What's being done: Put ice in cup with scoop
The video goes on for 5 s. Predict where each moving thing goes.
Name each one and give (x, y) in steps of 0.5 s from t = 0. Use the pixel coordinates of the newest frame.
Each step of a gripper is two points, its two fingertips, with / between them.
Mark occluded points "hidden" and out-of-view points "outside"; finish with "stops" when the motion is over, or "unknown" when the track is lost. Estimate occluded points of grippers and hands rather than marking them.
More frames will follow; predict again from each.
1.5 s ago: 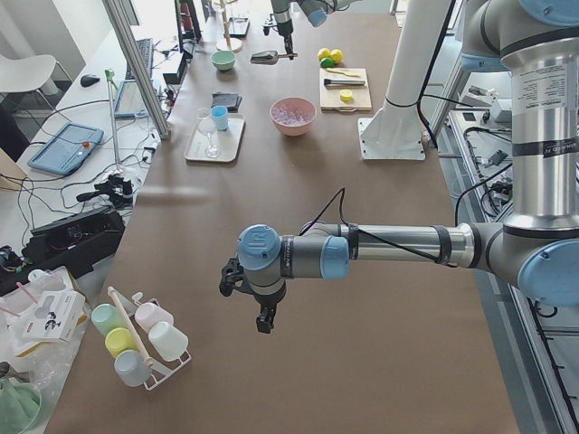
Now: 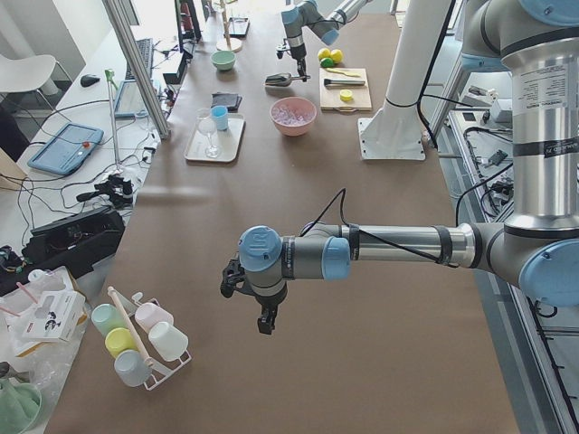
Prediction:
robot's right gripper: (305, 82)/(305, 80) (306, 83)/(306, 81) (305, 84)/(306, 77) (304, 82)/(304, 73) (296, 62)/(294, 55) (293, 34)/(290, 25) (296, 17)/(294, 8) (301, 13)/(300, 4) stops

